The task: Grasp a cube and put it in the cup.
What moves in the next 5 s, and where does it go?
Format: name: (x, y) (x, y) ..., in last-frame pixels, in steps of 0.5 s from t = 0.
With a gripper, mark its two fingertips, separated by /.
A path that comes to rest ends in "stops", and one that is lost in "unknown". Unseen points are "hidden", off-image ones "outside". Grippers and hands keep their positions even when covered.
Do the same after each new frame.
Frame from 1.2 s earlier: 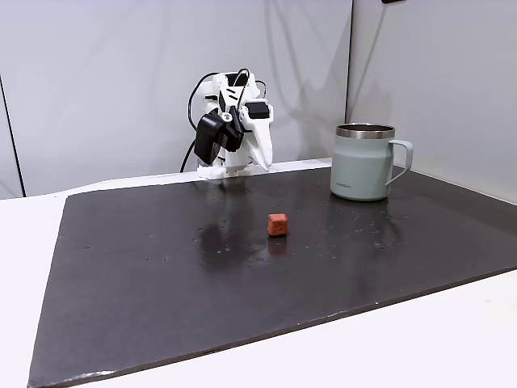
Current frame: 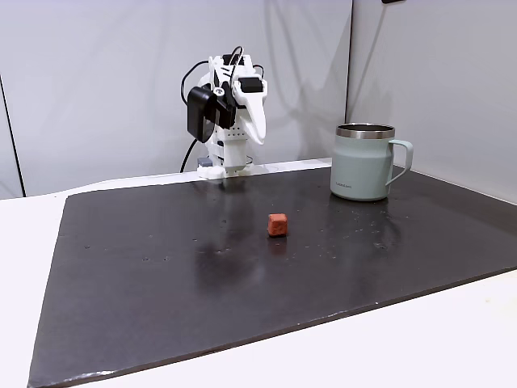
white robot gripper: (262, 144)/(259, 143) (264, 126)/(262, 126) (266, 128)/(263, 127) (275, 150)/(271, 148) (281, 166)/(277, 162) (279, 176)/(276, 171) (275, 185)/(272, 180) (275, 194)/(271, 187) (276, 214)/(273, 204) (277, 234)/(274, 222) (279, 243)/(276, 230)

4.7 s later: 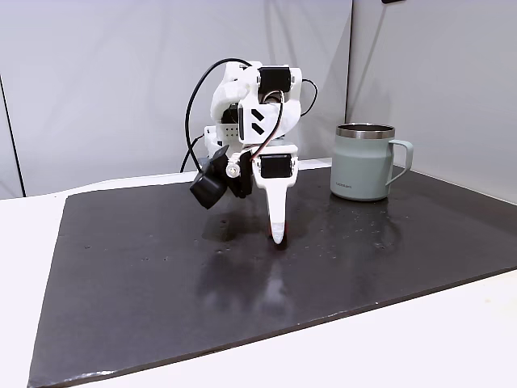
small red cube: (277, 225) (280, 226) (280, 225) (285, 190) (289, 121) (299, 89) (315, 80) (336, 91) (357, 102) hidden hidden
white robot gripper: (278, 242)/(275, 229) (279, 243)/(276, 230) (277, 237)/(276, 230) (285, 202)/(283, 195) (288, 129)/(286, 126) (300, 93)/(295, 94) (318, 84)/(309, 86) (343, 96)/(330, 98) (367, 108)/(350, 109) (379, 111)/(357, 114) (384, 109)/(356, 114)

